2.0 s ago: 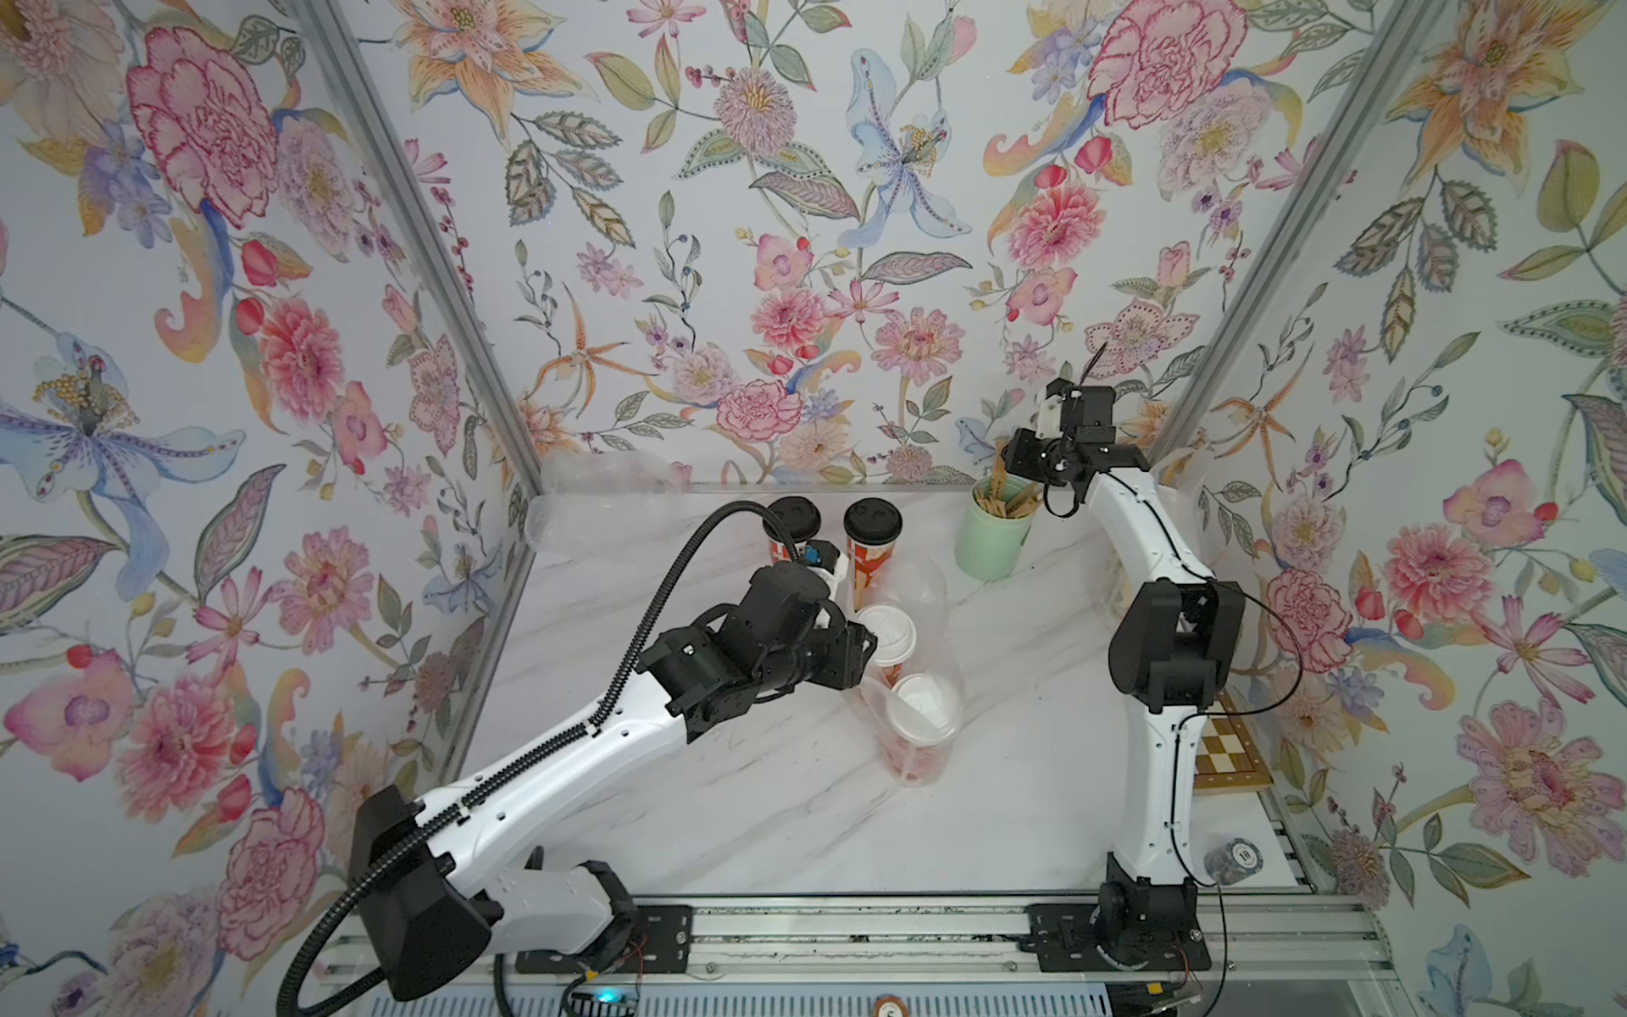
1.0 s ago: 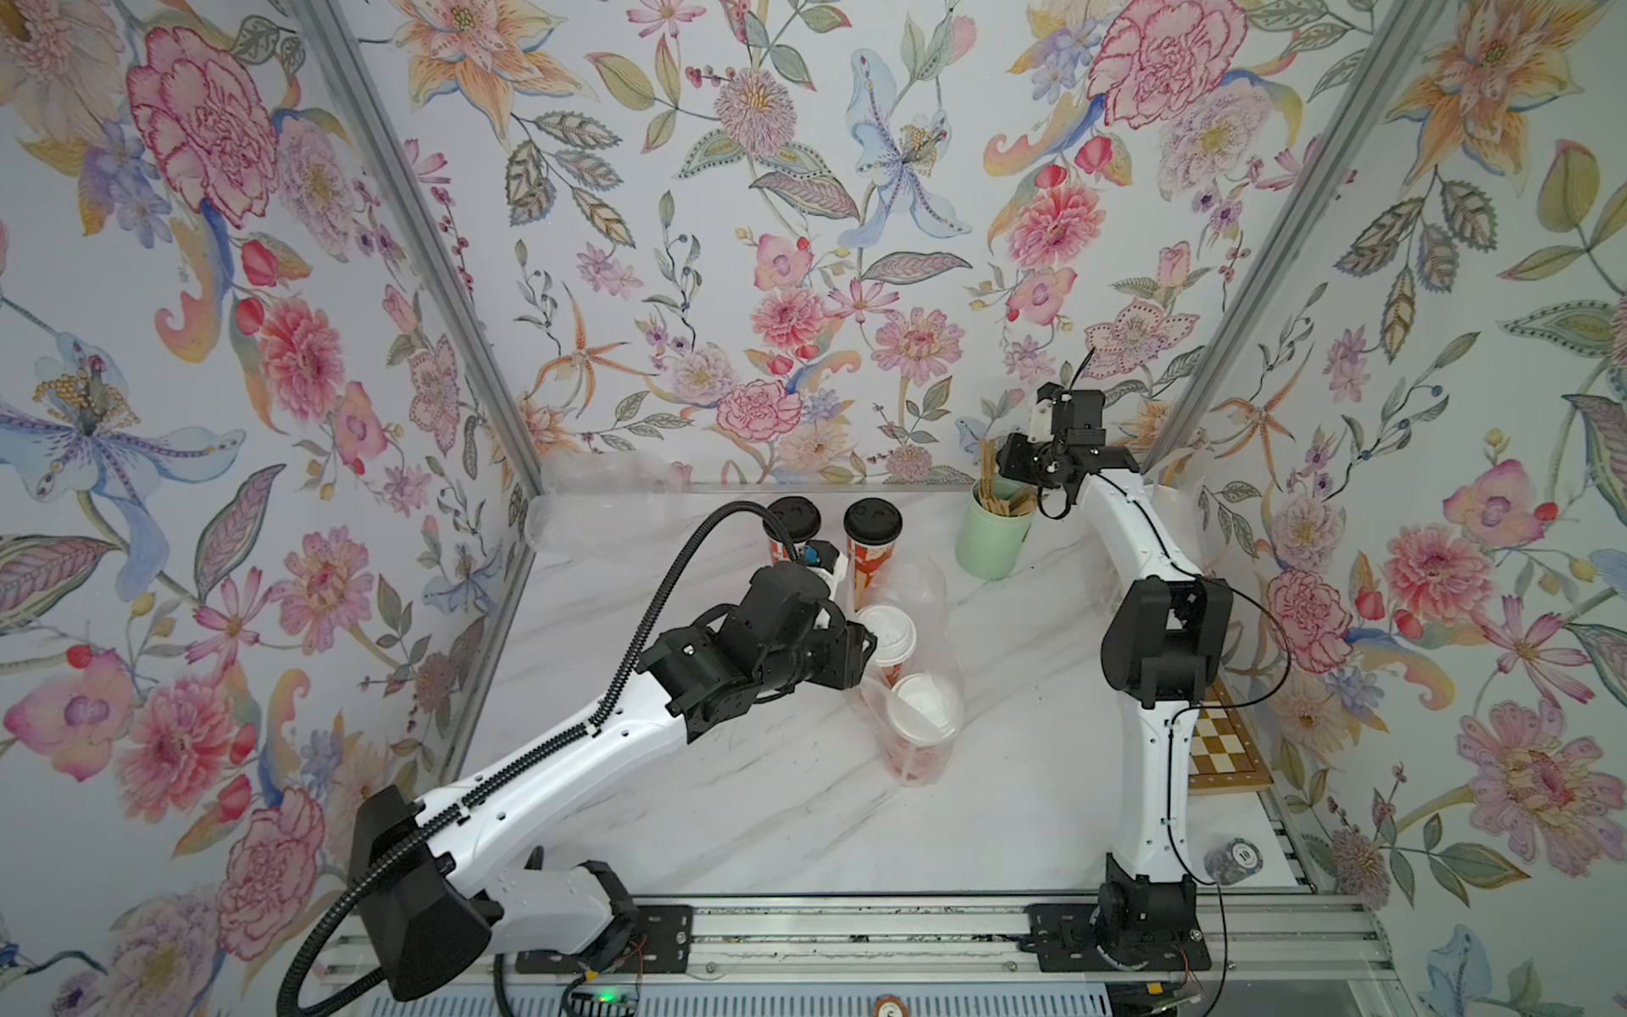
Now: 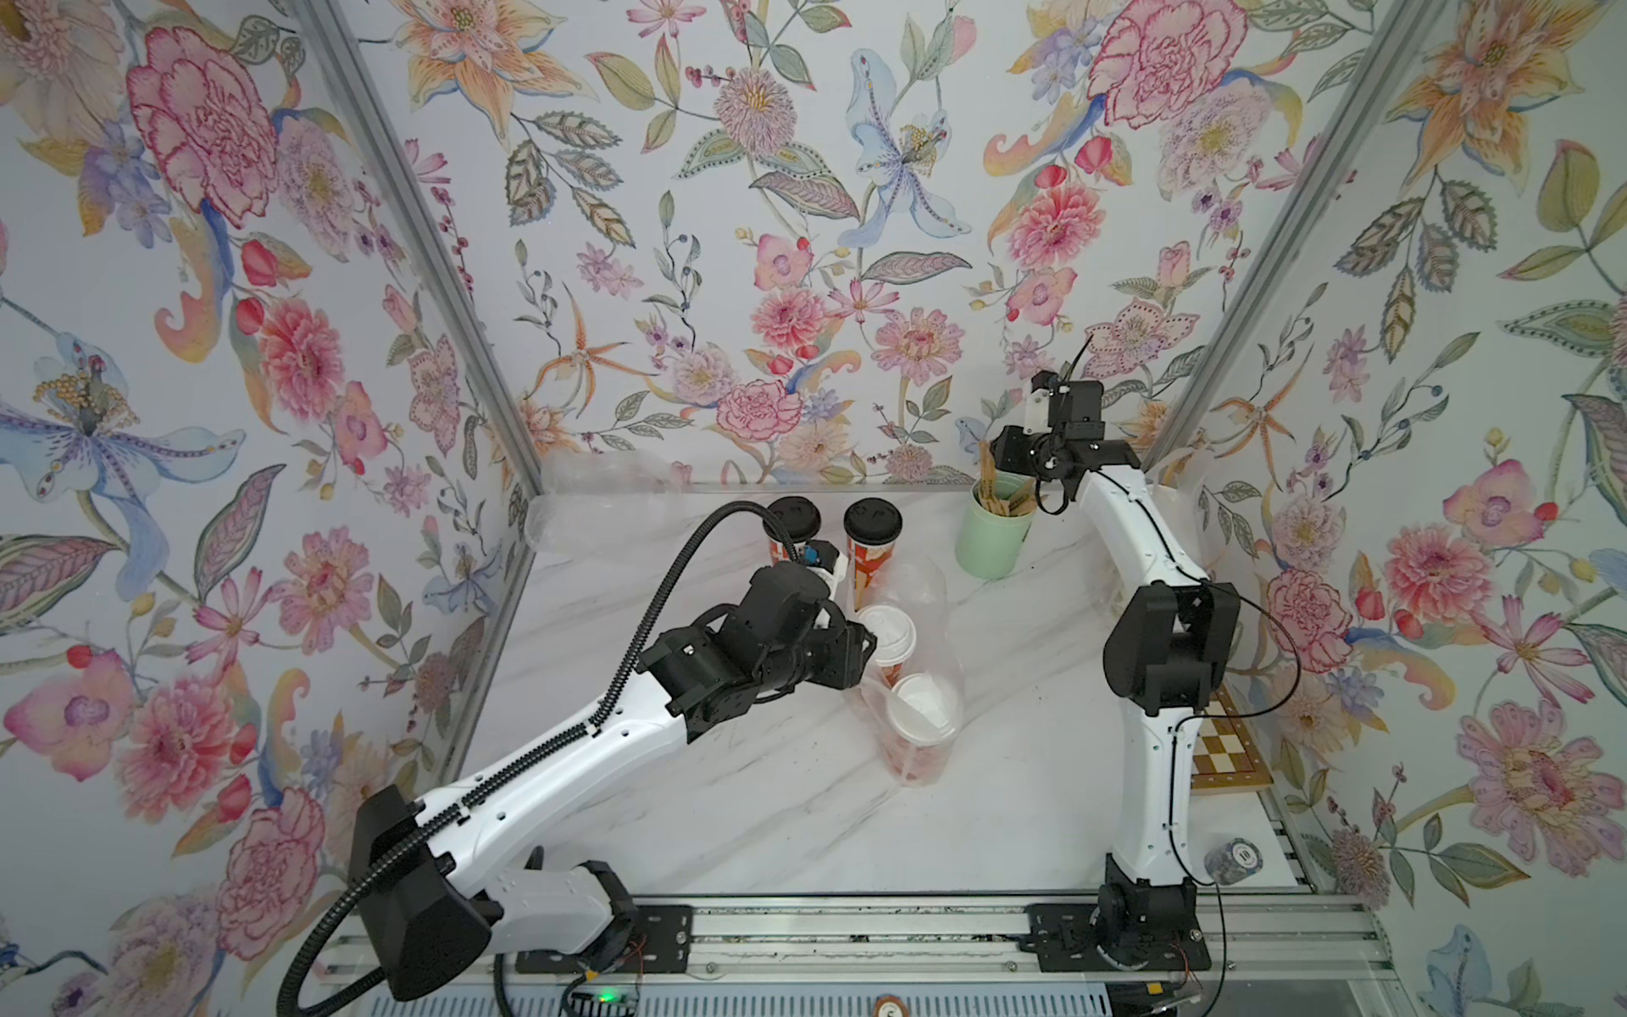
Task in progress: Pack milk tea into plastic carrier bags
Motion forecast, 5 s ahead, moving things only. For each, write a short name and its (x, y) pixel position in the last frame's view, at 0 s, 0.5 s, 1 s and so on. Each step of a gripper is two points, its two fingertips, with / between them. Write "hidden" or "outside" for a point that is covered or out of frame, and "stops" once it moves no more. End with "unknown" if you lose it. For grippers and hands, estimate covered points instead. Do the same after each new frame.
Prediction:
brown wrapped straw: (989, 493) (991, 497) (997, 486) (1010, 463) (987, 479) (943, 547) (952, 623) (960, 678) (960, 705) (952, 742) (951, 754)
robot's left gripper: (838, 636)/(875, 643) (838, 635)/(874, 642) (837, 635)/(874, 642) (837, 643)/(876, 651) (846, 686)/(884, 702) (875, 702)/(907, 717) (907, 720)/(913, 723) stops
robot's right gripper: (992, 441)/(1007, 443) (989, 455)/(1001, 457) (1002, 443)/(1005, 444) (1047, 366)/(1049, 366) (1026, 391)/(1028, 391) (964, 488)/(964, 488) (964, 588)/(964, 588) (964, 634)/(964, 634) (954, 664)/(954, 664) (940, 722)/(940, 722) (933, 739)/(941, 729)

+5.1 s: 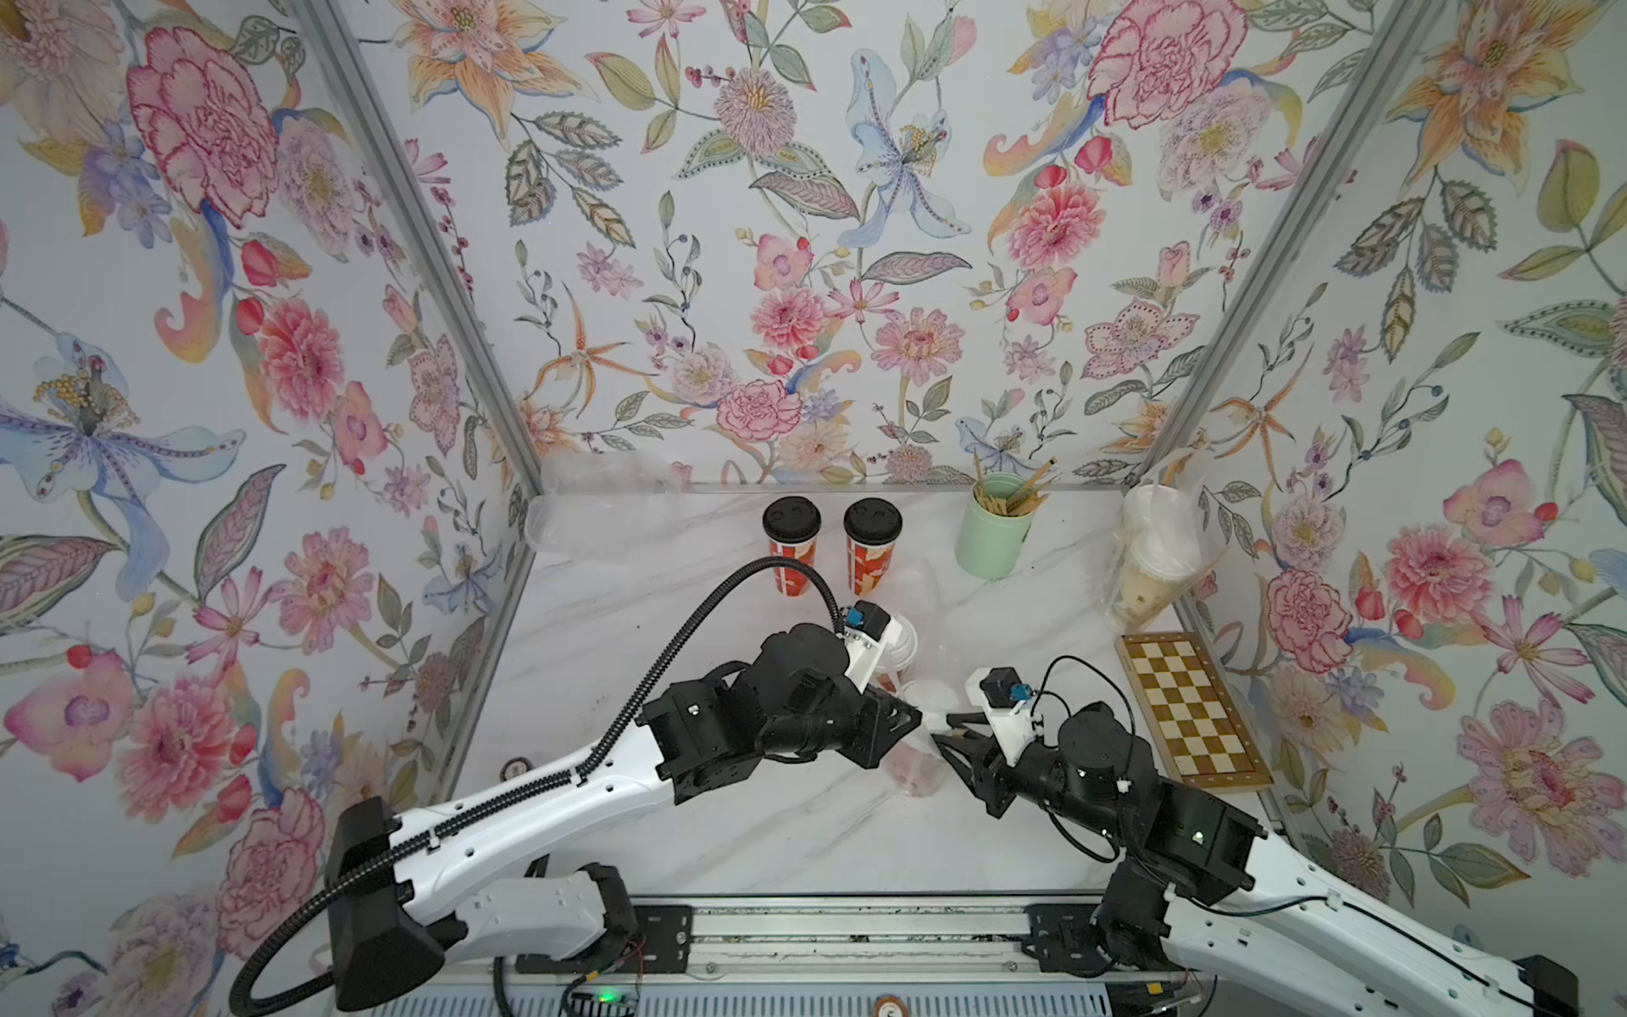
brown wrapped straw: (951, 755) (951, 755) (951, 755) (950, 755) (949, 754) (948, 753) (943, 720) (969, 653) (958, 606) (944, 582) (946, 582)
white-lidded milk tea cup: (923, 737) (925, 737) (925, 737) (925, 737) (924, 736) (923, 735) (923, 697) (956, 625) (945, 580) (931, 554) (933, 554)
white-lidded milk tea cup: (885, 653) (885, 653) (885, 653) hidden hidden (885, 653) (905, 638) (941, 572) (930, 534) (918, 511) (920, 514)
clear plastic carrier bag: (910, 679) (913, 684) (913, 689) (913, 689) (913, 689) (913, 689) (920, 659) (951, 590) (943, 543) (936, 516) (936, 514)
robot's left gripper: (911, 715)/(921, 720) (861, 661)/(912, 677) (873, 642)/(932, 657) (886, 654)/(922, 664) (886, 648)/(923, 659) (899, 643)/(901, 643) (890, 598)/(890, 598) (917, 529)/(917, 529) (908, 485)/(908, 485) (908, 453)/(908, 453) (904, 455)/(917, 458)
robot's right gripper: (933, 737)/(947, 720) (935, 646)/(980, 618) (935, 616)/(981, 606) (935, 627)/(950, 624) (924, 622)/(962, 615) (946, 620)/(946, 620) (969, 586)/(969, 586) (997, 512)/(997, 512) (992, 459)/(992, 459) (981, 446)/(981, 446) (973, 445)/(987, 445)

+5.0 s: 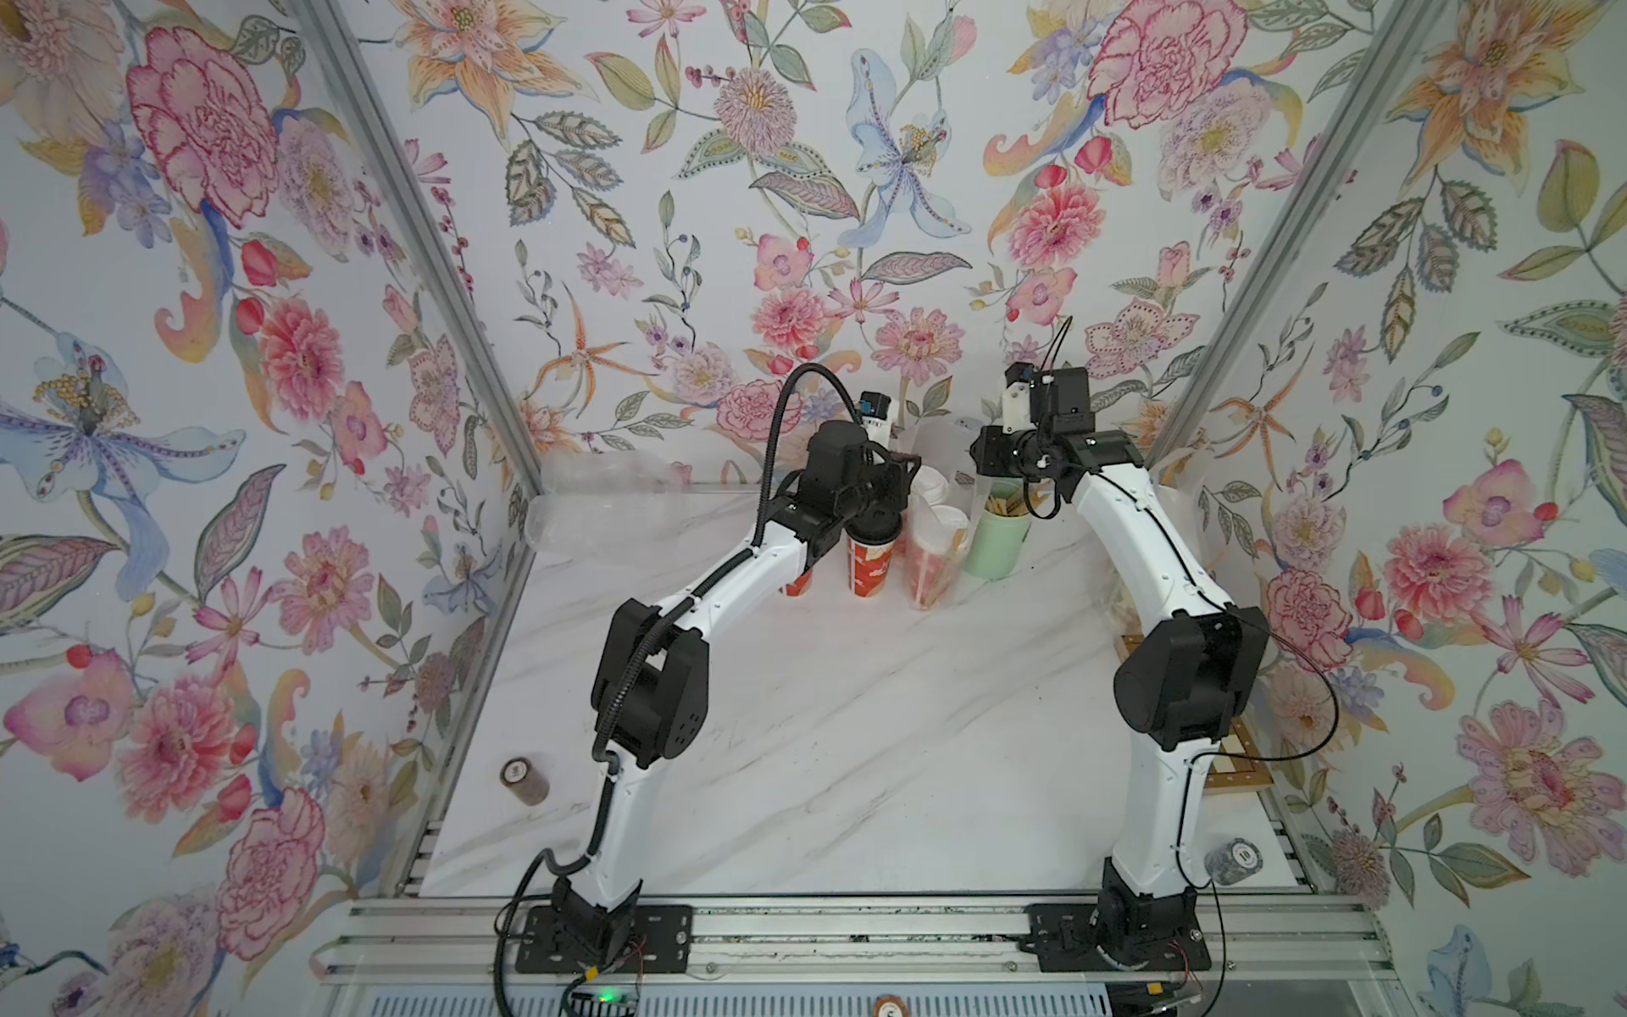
clear plastic carrier bag: (605, 511) (605, 511) (605, 511) (605, 511) (605, 511) (605, 511) (612, 516) (636, 533) (670, 555) (733, 590) (795, 641)
robot's left gripper: (904, 455)/(917, 458) (881, 425)/(905, 430) (742, 461)/(772, 462) (655, 482)/(690, 481) (646, 485)/(682, 481) (661, 491)/(693, 483) (663, 499)/(687, 490) (685, 510)/(685, 510) (678, 496)/(678, 496) (762, 544)/(763, 544) (835, 604)/(835, 604)
robot's right gripper: (973, 445)/(987, 445) (1010, 416)/(1036, 416) (1013, 508)/(1042, 510) (1012, 537)/(1041, 539) (1007, 560)/(1035, 563) (997, 564)/(1025, 567) (993, 565)/(1021, 568) (985, 566)/(1013, 570) (954, 567)/(981, 567) (888, 586)/(913, 583) (853, 599)/(880, 597)

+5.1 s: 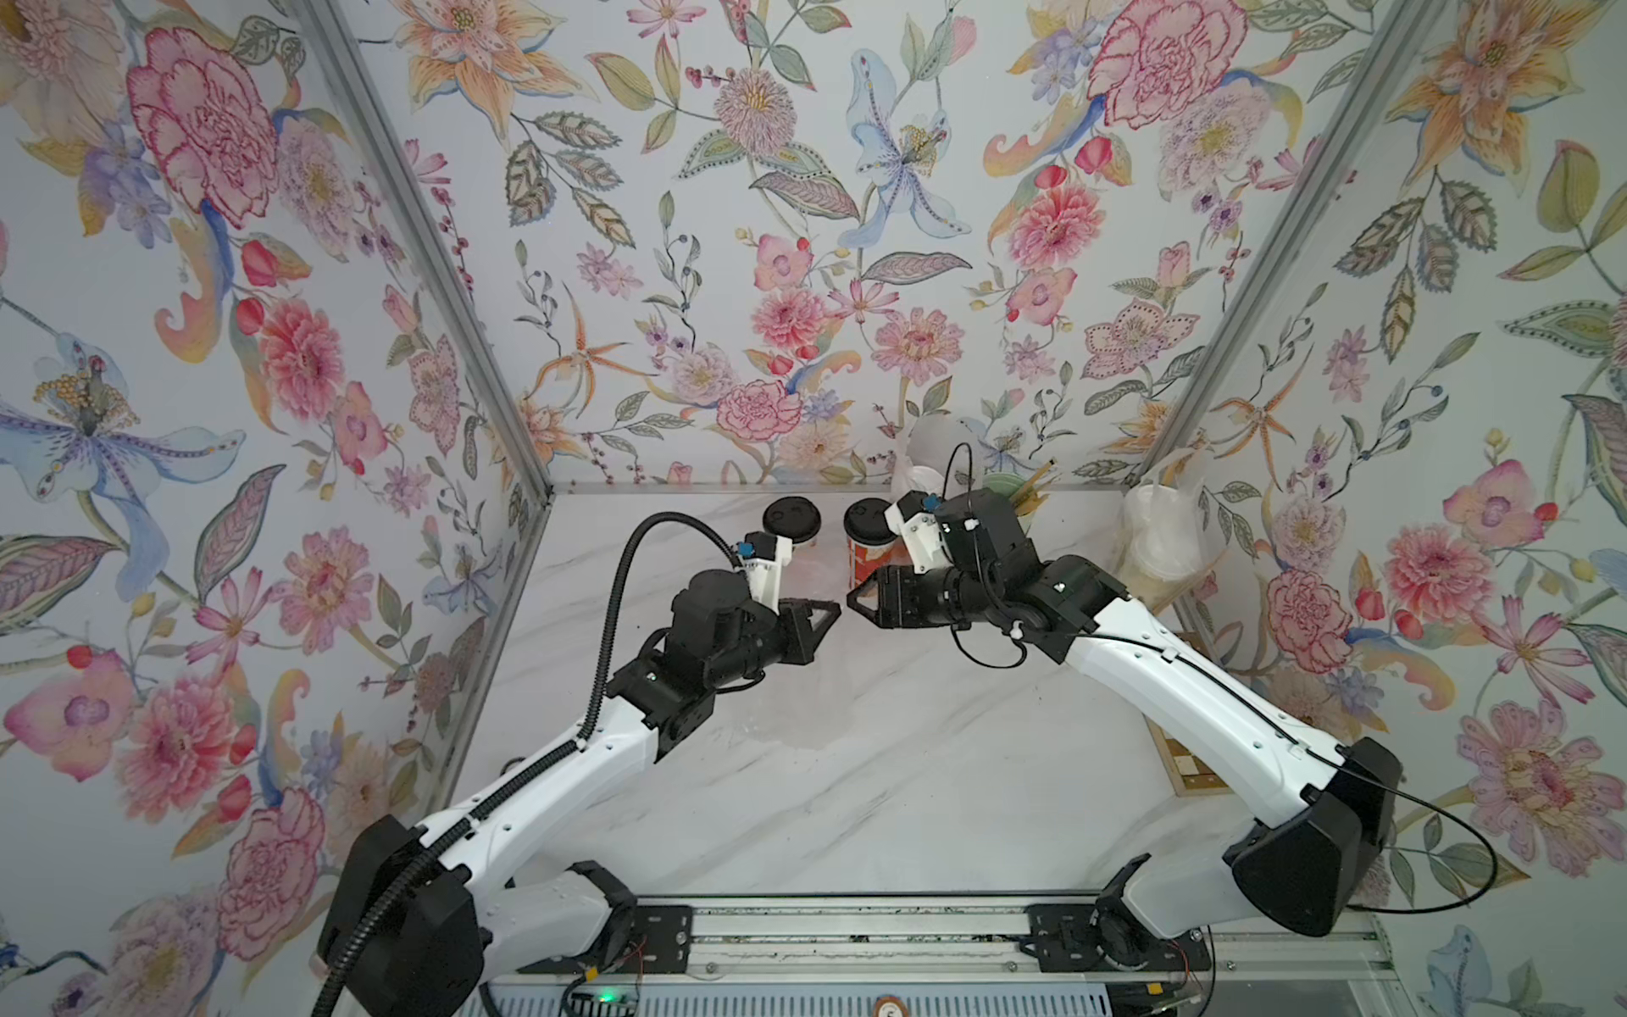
clear plastic carrier bag: (803, 648) (805, 650) (810, 656) (826, 667) (833, 681) (828, 676) (837, 657) (833, 663) (822, 682) (814, 690) (810, 688)
robot's left gripper: (839, 609)/(839, 609) (837, 605)/(837, 605) (841, 609)/(843, 609) (810, 613)/(819, 613) (782, 635)/(794, 637) (778, 627)/(813, 633) (778, 607)/(812, 613) (774, 601)/(775, 602) (766, 638)/(774, 639) (755, 629)/(787, 633) (777, 609)/(784, 610)
robot's right gripper: (850, 600)/(877, 598) (836, 661)/(871, 648) (833, 650)/(840, 647) (858, 655)/(858, 655) (880, 668)/(880, 668) (855, 652)/(885, 646) (872, 616)/(883, 614) (877, 616)/(878, 616) (875, 662)/(875, 662) (852, 647)/(875, 642) (852, 601)/(876, 596)

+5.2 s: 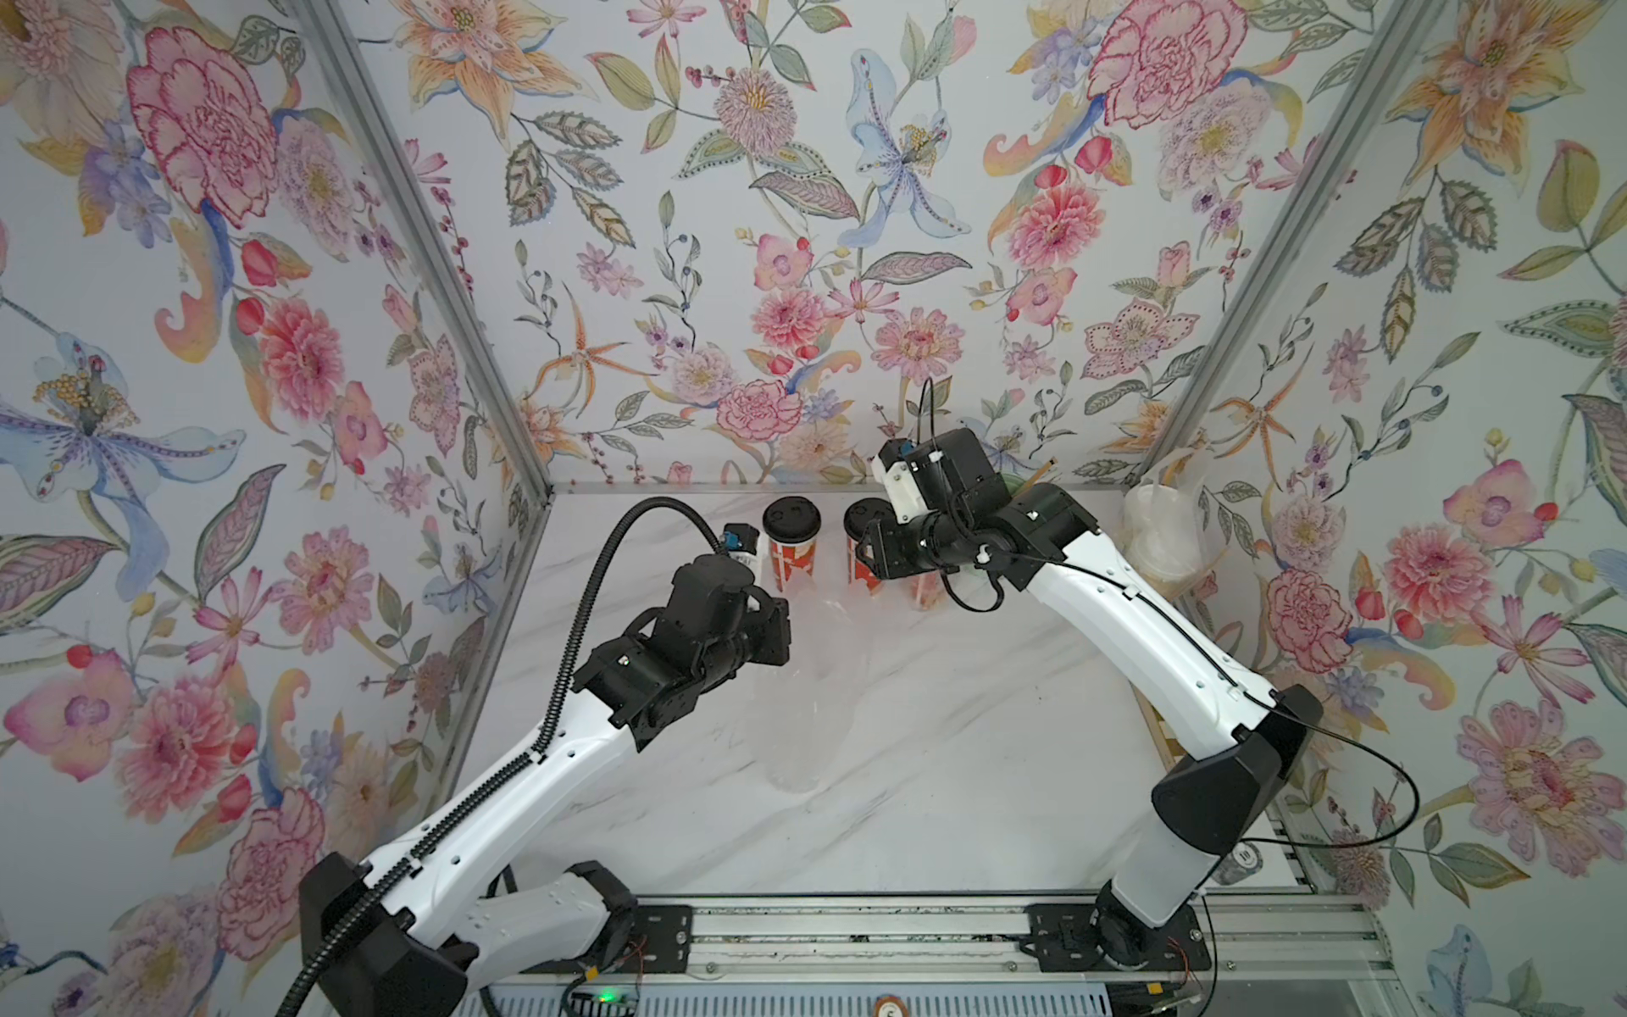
black-lidded red milk tea cup: (872, 547) (872, 547) (872, 547) (871, 547) (869, 547) (868, 545) (867, 544) (865, 524) (844, 530) (819, 544) (805, 583)
robot's right gripper: (858, 552)/(884, 547) (863, 510)/(897, 504) (850, 506)/(893, 498) (850, 511)/(893, 502) (849, 514)/(890, 505) (848, 513)/(888, 504) (847, 512)/(885, 503) (847, 500)/(887, 488) (847, 484)/(892, 468) (818, 523)/(865, 500) (802, 560)/(848, 537)

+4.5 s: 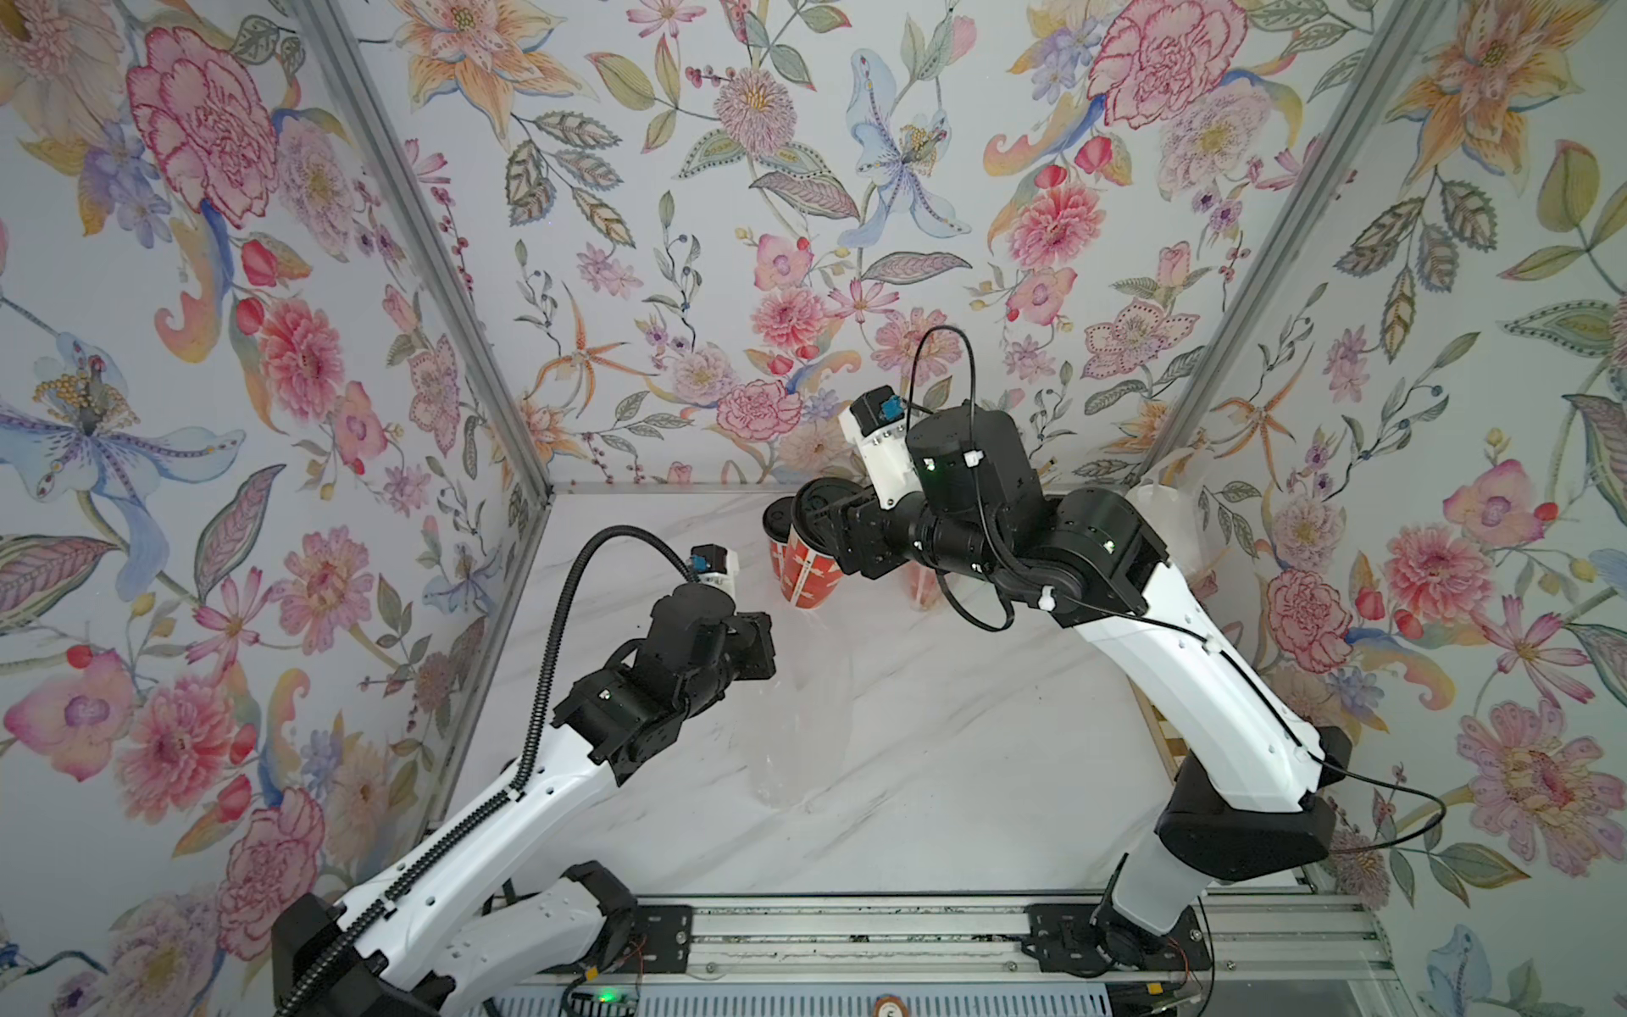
black-lidded red milk tea cup: (819, 544) (805, 583) (806, 623) (804, 647) stops
robot's left gripper: (768, 621)/(771, 621) (768, 621)/(770, 621) (767, 623)/(768, 623) (764, 620)/(764, 620) (753, 607)/(754, 607) (754, 622)/(759, 622) (736, 615)/(750, 616) (739, 637)/(772, 638) (748, 668)/(762, 667) stops
robot's right gripper: (818, 523)/(865, 500) (802, 560)/(848, 537) (787, 597)/(831, 576) (785, 627)/(826, 610) (784, 628)/(824, 612) (780, 640)/(829, 622) (781, 608)/(834, 591) (814, 539)/(863, 527) (778, 510)/(819, 494) stops

